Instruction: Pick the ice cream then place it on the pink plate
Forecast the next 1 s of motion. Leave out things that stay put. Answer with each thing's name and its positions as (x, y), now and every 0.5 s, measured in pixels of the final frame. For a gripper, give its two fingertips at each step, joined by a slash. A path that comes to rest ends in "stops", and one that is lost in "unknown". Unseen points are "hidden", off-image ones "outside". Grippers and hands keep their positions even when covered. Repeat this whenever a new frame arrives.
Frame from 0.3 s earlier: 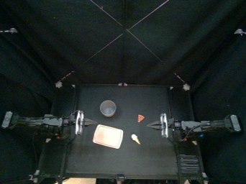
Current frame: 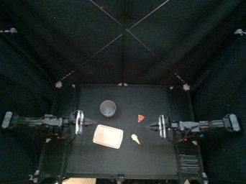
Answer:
right gripper: (146, 126)/(146, 127) (145, 133)/(145, 139) (138, 136)/(135, 143)

